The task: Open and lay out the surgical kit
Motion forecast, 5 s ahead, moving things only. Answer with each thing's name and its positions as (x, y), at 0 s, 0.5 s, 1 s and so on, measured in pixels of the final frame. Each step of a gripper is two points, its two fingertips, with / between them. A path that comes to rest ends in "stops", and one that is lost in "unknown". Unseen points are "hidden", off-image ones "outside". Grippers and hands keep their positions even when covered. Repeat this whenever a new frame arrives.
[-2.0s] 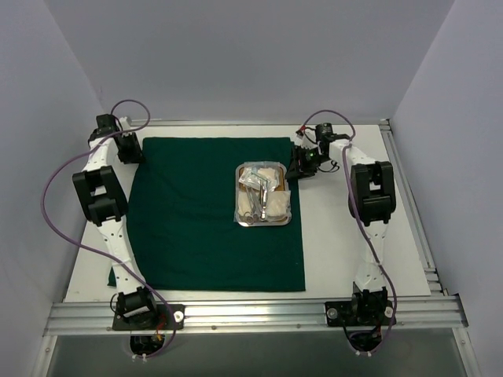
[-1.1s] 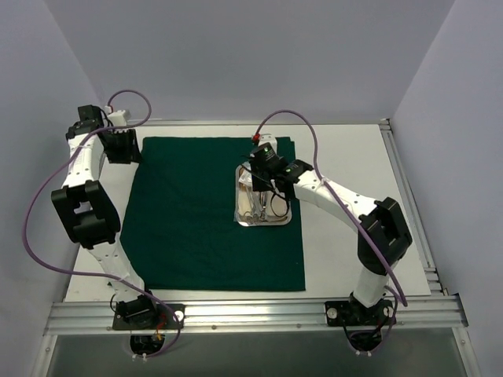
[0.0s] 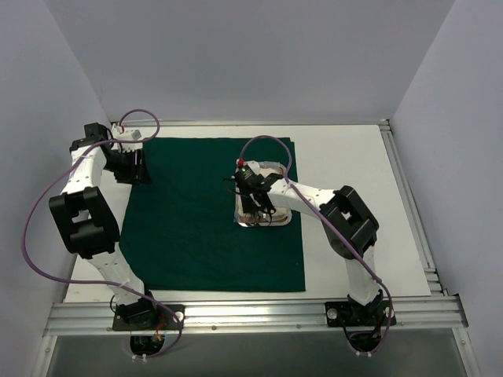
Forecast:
ring-handled steel forceps: (254, 203) (254, 203) (254, 203) (254, 198) (238, 184) (201, 182) (182, 194) stops
robot's left gripper: (141, 183)/(151, 182) (141, 183)/(152, 183) (142, 184)/(152, 183) (142, 183)/(152, 182) (143, 184)/(153, 183) (143, 184)/(153, 184) (140, 188)/(150, 188) (141, 189)/(151, 189) (141, 190)/(151, 189) (147, 189)/(157, 189) (162, 191)/(171, 193)
robot's right gripper: (247, 210)/(252, 209) (250, 208)/(254, 208) (251, 209)/(253, 208) (246, 204)/(248, 204) (241, 189)/(243, 189) (192, 181)/(195, 181) (179, 196)/(181, 197) (178, 195)/(183, 196) (177, 187)/(182, 188) (208, 169)/(214, 169) (249, 197)/(256, 197)

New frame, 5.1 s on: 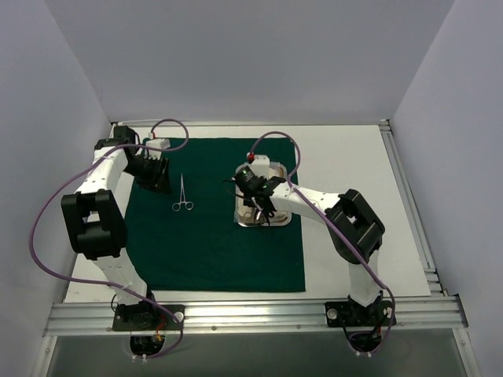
robot's left gripper: (162, 191)/(171, 193) (161, 192)/(171, 193) (161, 192)/(171, 193) (163, 191)/(172, 192) (167, 191)/(176, 193) (202, 186)/(209, 190) (237, 192)/(244, 199) (244, 195)/(248, 200) (247, 190)/(250, 196) (250, 187)/(252, 190) (250, 189)/(250, 189)
robot's right gripper: (251, 199)/(258, 200) (252, 201)/(257, 201) (252, 200)/(255, 201) (250, 192)/(254, 192) (260, 196)/(263, 196) (262, 195)/(265, 195) (265, 197)/(267, 198) (263, 194)/(266, 194) stops

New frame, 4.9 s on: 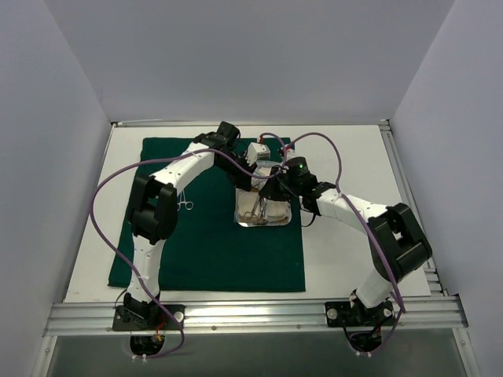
steel tweezers: (261, 193) (261, 193) (262, 193) (267, 194) (278, 192) (283, 180) (274, 172) (265, 172) (261, 174) (259, 174) (253, 174)
robot's left gripper: (251, 189)/(251, 189) (252, 187)/(252, 187) (251, 185)/(251, 185) (250, 185)/(250, 185) (251, 188)/(256, 192) (258, 178)/(265, 185) (256, 158)/(265, 168) (257, 156)/(267, 162) (260, 158)/(264, 160) (265, 161)/(265, 161) (259, 165)/(259, 165)
robot's right gripper: (260, 193)/(263, 193) (255, 199)/(258, 199) (256, 202)/(259, 202) (263, 201)/(266, 201) (279, 192)/(282, 192) (284, 179)/(288, 179) (269, 172)/(273, 172) (262, 174)/(265, 173) (260, 173)/(263, 173) (258, 176)/(262, 175) (263, 175)/(282, 166)

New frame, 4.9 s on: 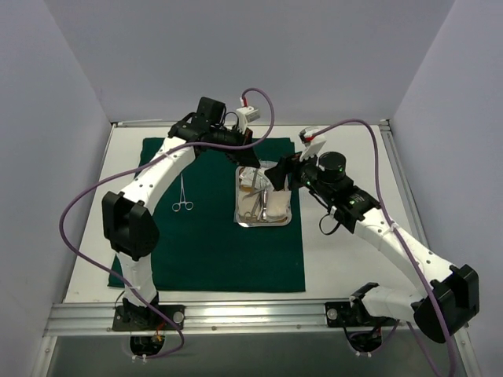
steel tweezers: (255, 174) (247, 178) (245, 178) (243, 201) (240, 251) (240, 255) (240, 257) (238, 251) (222, 216) (223, 196) (221, 185)
robot's left gripper: (260, 164)/(260, 164) (252, 166)/(252, 166) (251, 169)/(251, 169) (226, 153)/(238, 168) (166, 167)/(184, 176) (167, 169)/(184, 180) (168, 171)/(185, 181) (170, 172)/(186, 182) (186, 172)/(191, 182) (209, 157)/(207, 179) (220, 173)/(216, 190)
robot's right gripper: (264, 172)/(283, 165) (247, 181)/(255, 171) (239, 184)/(240, 181) (240, 191)/(242, 190) (240, 253)/(242, 253) (242, 260)/(244, 260) (238, 258)/(245, 258) (242, 256)/(245, 256) (220, 211)/(223, 210) (222, 193)/(224, 190) (219, 186)/(221, 182)

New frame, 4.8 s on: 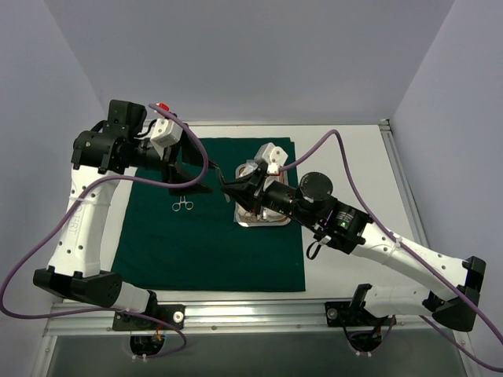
steel tweezers: (223, 185) (218, 186) (219, 187) hidden hidden hidden hidden hidden (242, 247) stops
robot's left gripper: (217, 167)/(213, 188) (220, 179)/(218, 186) (223, 178)/(223, 178) (220, 161)/(220, 161) (221, 158)/(221, 158) (221, 159)/(221, 159) (205, 157)/(222, 163) (178, 155)/(197, 163) (178, 157)/(196, 165) (178, 158)/(196, 166) (168, 158)/(187, 166)
robot's right gripper: (221, 187)/(224, 183) (215, 189)/(217, 185) (217, 184)/(225, 175) (215, 186)/(226, 182) (214, 176)/(221, 173) (219, 174)/(223, 173) (232, 189)/(235, 189) (245, 243)/(247, 242) (241, 254)/(245, 254) (239, 254)/(247, 255) (236, 225)/(247, 225)

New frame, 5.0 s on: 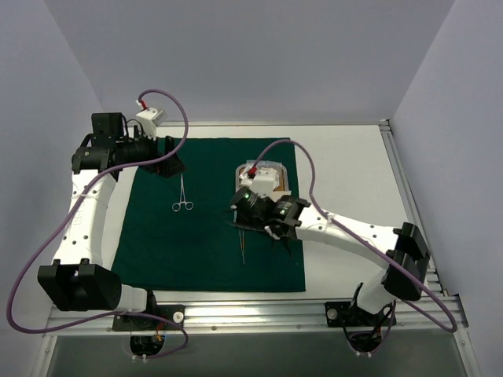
curved-tip steel tweezers: hidden (257, 191) (257, 191) (257, 191) (257, 191) (257, 191) (257, 191) (255, 188) (239, 170) (223, 151) (199, 145)
robot's left gripper: (165, 158)/(184, 166) (140, 168)/(161, 173) (141, 171)/(161, 175) (142, 173)/(162, 177) (141, 172)/(161, 176) (141, 171)/(161, 174) (141, 171)/(161, 174) (141, 171)/(161, 174) (141, 171)/(161, 174) (149, 168)/(161, 171) (174, 152)/(182, 165)
robot's right gripper: (239, 219)/(249, 219) (272, 182)/(277, 182) (263, 185)/(269, 184) (252, 171)/(260, 161) (254, 191)/(256, 178) (254, 194)/(255, 183) (254, 193)/(254, 189) (253, 191)/(253, 188) (251, 178)/(251, 175) (236, 143)/(238, 140) (189, 146)/(191, 143)

